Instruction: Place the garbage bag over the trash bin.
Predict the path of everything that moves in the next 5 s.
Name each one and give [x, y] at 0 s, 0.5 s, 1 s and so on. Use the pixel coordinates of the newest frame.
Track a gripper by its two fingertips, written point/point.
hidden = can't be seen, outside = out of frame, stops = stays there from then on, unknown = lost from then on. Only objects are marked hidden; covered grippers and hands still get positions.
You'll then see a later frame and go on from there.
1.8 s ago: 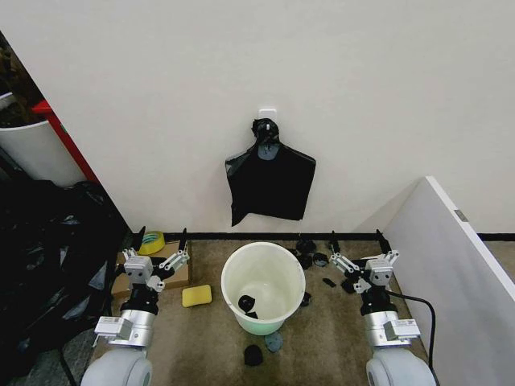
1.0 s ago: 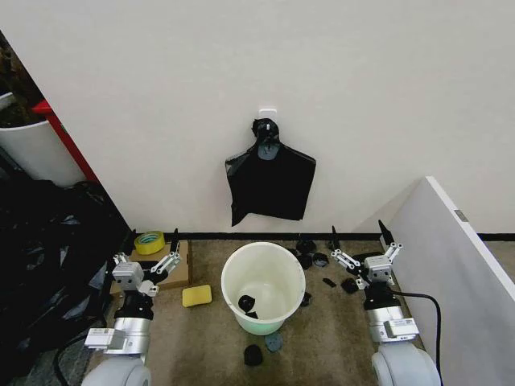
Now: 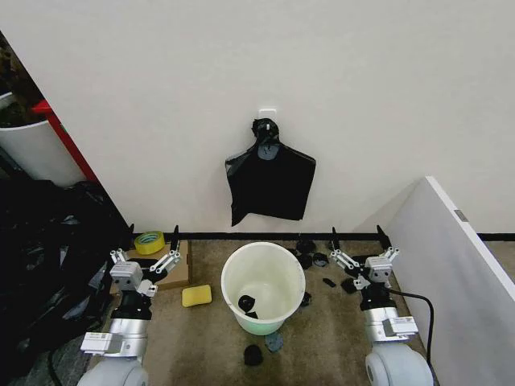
black plastic garbage bag: [270, 180] [270, 180] [270, 180] [270, 180] [270, 180] [270, 180] [270, 179] [270, 180] [263, 180] [264, 186] [264, 191]
robot's left gripper: [133, 227]/[174, 228] [132, 231]/[174, 232] [132, 234]/[174, 236] [133, 234]/[175, 235] [136, 234]/[178, 236] [131, 237]/[174, 238] [132, 238]/[173, 239] [134, 239]/[174, 240] [132, 238]/[173, 239] stops
robot's right gripper: [375, 226]/[336, 229] [340, 217]/[315, 212] [296, 189]/[290, 174] [275, 180]/[272, 162] [275, 173]/[272, 154] [271, 163]/[268, 146] [274, 151]/[272, 141] [275, 148]/[275, 148] [252, 171]/[252, 171] [246, 209]/[246, 209] [241, 249]/[241, 249]

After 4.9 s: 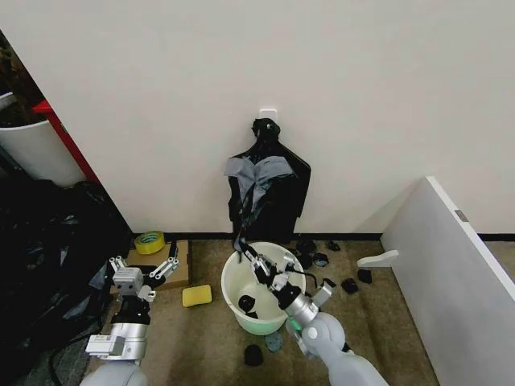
robot's left gripper: [132, 235]/[173, 236] [132, 234]/[173, 235] [130, 233]/[171, 234] [130, 231]/[170, 232] [131, 230]/[171, 231] [130, 230]/[170, 231] [130, 232]/[170, 233] [132, 233]/[172, 234] [132, 233]/[172, 234] [131, 232]/[170, 233] [166, 201]/[202, 214]
robot's right gripper: [240, 240]/[240, 240] [244, 277]/[244, 277] [249, 271]/[249, 271] [267, 252]/[258, 261] [294, 245]/[269, 252] [314, 212]/[287, 221] [300, 211]/[287, 216] [308, 212]/[286, 221] [309, 210]/[290, 218] [297, 212]/[292, 215] [287, 207]/[287, 207]

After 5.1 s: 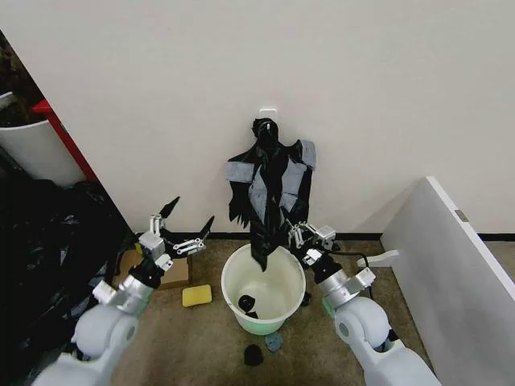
robot's left gripper: [179, 200]/[211, 218] [219, 198]/[241, 214] [244, 202]/[260, 213] [255, 210]/[259, 214] [249, 210]/[256, 216] [249, 211]/[259, 220] [252, 201]/[261, 210] [246, 201]/[261, 215] [255, 201]/[269, 217] [254, 200]/[268, 218] [255, 204]/[261, 212]
robot's right gripper: [284, 209]/[284, 209] [278, 212]/[278, 212] [277, 211]/[277, 211] [276, 211]/[276, 211] [277, 211]/[277, 211] [276, 211]/[276, 211] [275, 213]/[274, 213] [274, 213]/[274, 213] [273, 216]/[272, 216] [272, 216]/[272, 216] [276, 214]/[276, 214]

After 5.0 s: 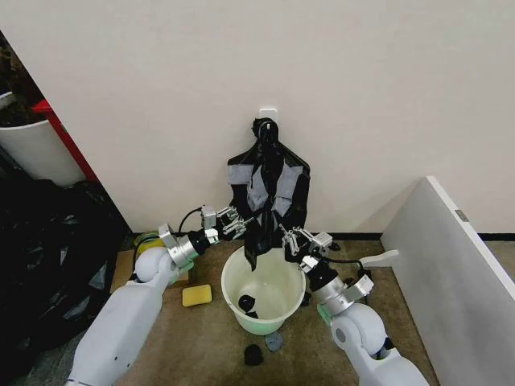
black plastic garbage bag: [269, 199] [266, 198] [265, 205] [267, 225] [268, 241] [267, 247] [263, 265] [260, 275] [256, 284] [255, 291] [253, 297]
robot's left gripper: [255, 204]/[261, 212] [244, 200]/[244, 201] [228, 210]/[228, 210] [215, 216]/[215, 216] [224, 224]/[224, 224] [224, 236]/[224, 236] [222, 259]/[222, 259] [214, 273]/[214, 273] [209, 291]/[209, 292] [199, 298]/[200, 298] [205, 305]/[205, 305]
robot's right gripper: [276, 214]/[276, 214] [281, 213]/[280, 213] [296, 226]/[296, 226] [298, 255]/[298, 255] [307, 250]/[307, 250] [307, 249]/[307, 249] [301, 277]/[301, 277] [307, 290]/[306, 290] [301, 308]/[301, 308] [301, 318]/[300, 318] [308, 323]/[308, 323]

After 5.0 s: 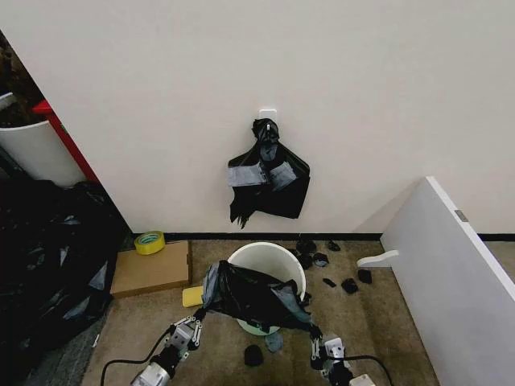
black plastic garbage bag: [253, 297] [253, 297] [252, 297] [252, 296] [252, 296] [252, 296] [252, 296] [250, 297] [251, 291] [255, 288] [261, 289]
pale green trash bin: [263, 288] [263, 288] [263, 288] [263, 288] [263, 288] [263, 288] [263, 288] [264, 290] [269, 292] [276, 293] [280, 295]
robot's left gripper: [205, 305]/[205, 305] [205, 301]/[205, 302] [194, 297]/[207, 304] [199, 296]/[221, 323] [195, 252]/[224, 271] [164, 237]/[196, 241] [156, 239]/[189, 240] stops
robot's right gripper: [308, 323]/[308, 323] [302, 318]/[302, 318] [309, 318]/[299, 324] [311, 322]/[291, 348] [322, 248]/[297, 259] [297, 240]/[279, 253] [284, 243]/[276, 251] [280, 251]/[279, 251] [302, 265]/[301, 264] [317, 289]/[316, 288] [323, 290]/[316, 286]

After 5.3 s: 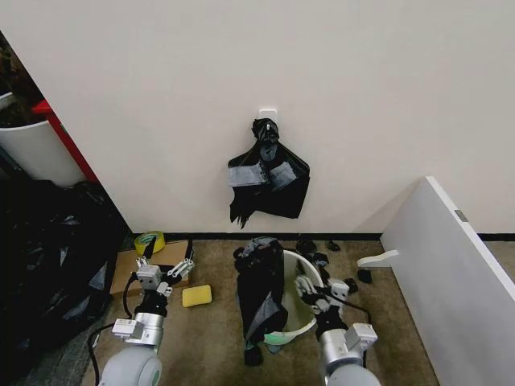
black plastic garbage bag: [262, 290] [262, 290] [263, 290] [265, 289] [266, 289] [266, 289] [266, 289] [266, 288] [267, 284] [271, 273] [274, 268]
pale green trash bin: [281, 296] [281, 296] [281, 296] [282, 296] [282, 296] [282, 296] [283, 296] [285, 297] [278, 304] [270, 304] [269, 297]
robot's left gripper: [155, 239]/[189, 240] [158, 242]/[192, 244] [164, 246]/[197, 247] [169, 243]/[201, 246] [222, 267]/[249, 273] [226, 285]/[253, 290] [236, 277]/[261, 280] [248, 278]/[259, 279] [242, 276]/[243, 277] [243, 274]/[244, 274] [228, 244]/[229, 245]
robot's right gripper: [318, 266]/[301, 262] [287, 271]/[257, 279] [289, 271]/[270, 276] [289, 276]/[285, 277] [288, 280]/[288, 280] [286, 280]/[286, 280] [284, 281]/[284, 281] [284, 280]/[284, 280] [286, 261]/[286, 261] [308, 246]/[308, 246] [307, 263]/[307, 263]

